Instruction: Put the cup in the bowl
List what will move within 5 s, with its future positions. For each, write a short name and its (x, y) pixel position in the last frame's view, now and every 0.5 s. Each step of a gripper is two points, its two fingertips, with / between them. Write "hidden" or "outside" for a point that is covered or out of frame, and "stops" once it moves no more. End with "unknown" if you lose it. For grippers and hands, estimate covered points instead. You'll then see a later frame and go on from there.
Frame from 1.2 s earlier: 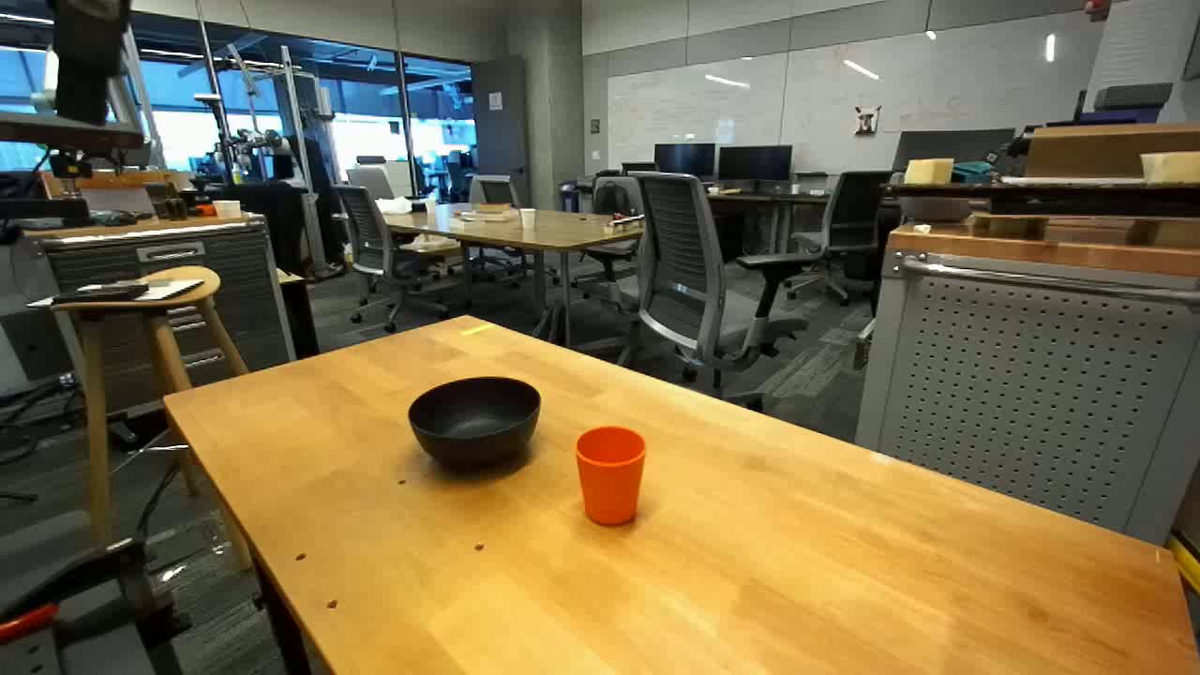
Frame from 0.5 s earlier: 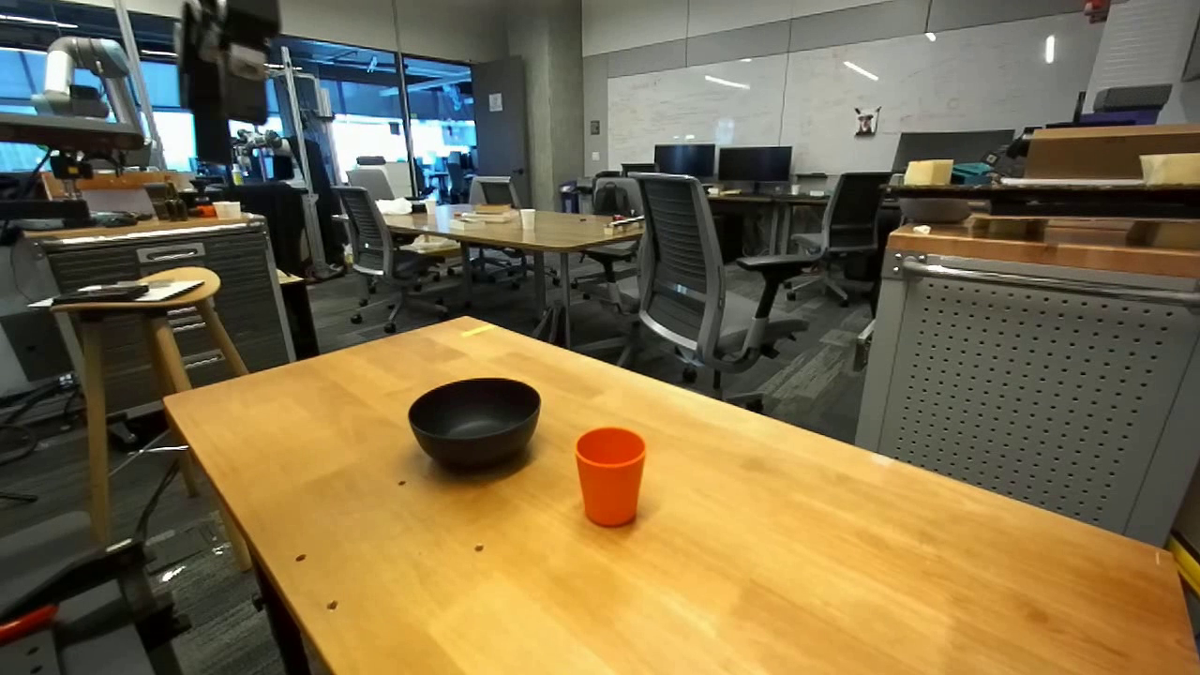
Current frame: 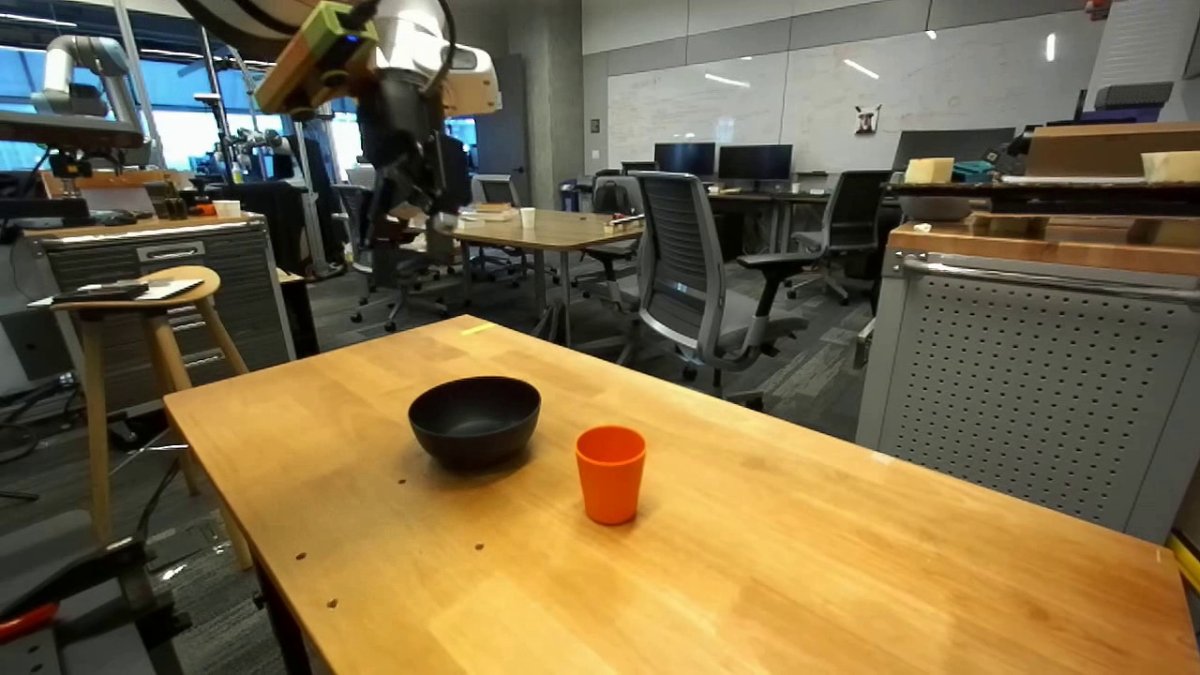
orange cup: (609, 474) (609, 474) (609, 474) (609, 474) (609, 474) (608, 474) (603, 474) (572, 432) (520, 385) (478, 400) (458, 412)
gripper: (443, 262)/(390, 288) (563, 336)/(501, 336) (637, 372)/(578, 358) (657, 405)/(602, 386) (673, 456)/(624, 422) (640, 498)/(611, 470) (615, 497)/(610, 492) (595, 451)/(592, 448) (521, 343)/(518, 341) (470, 359)/(466, 358) (475, 425)/(472, 424)

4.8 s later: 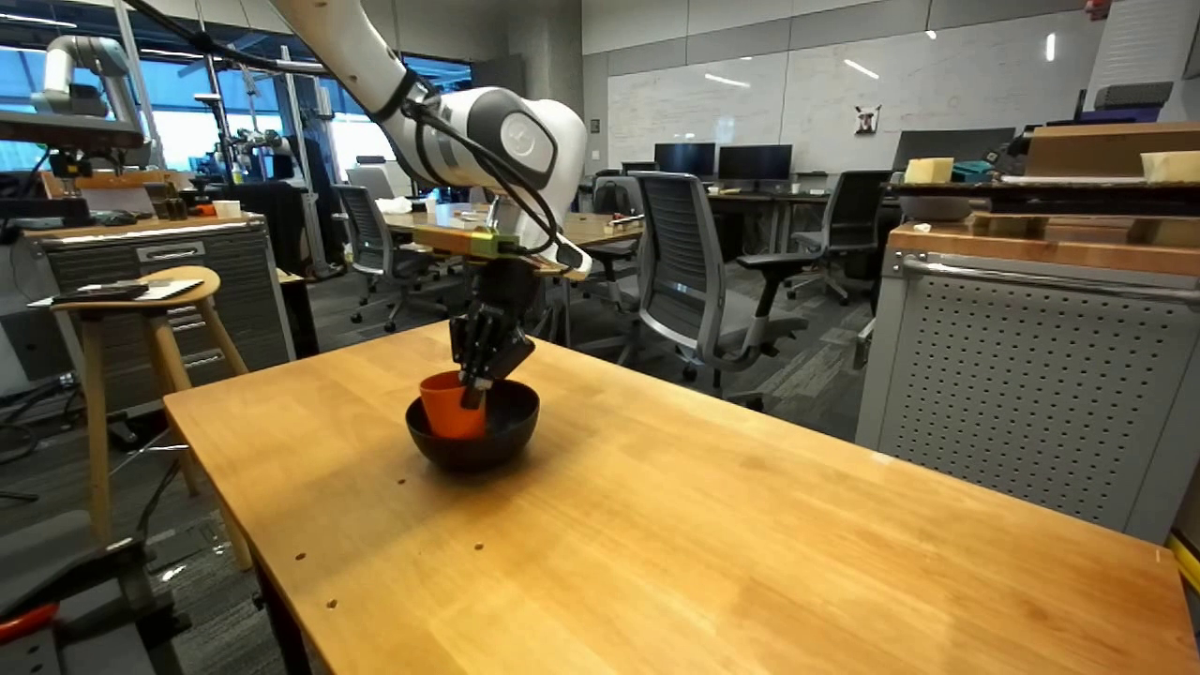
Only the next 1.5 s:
gripper: (470, 410)/(467, 409) (482, 423)/(478, 421) (503, 415)/(477, 404) (517, 313)/(466, 302)

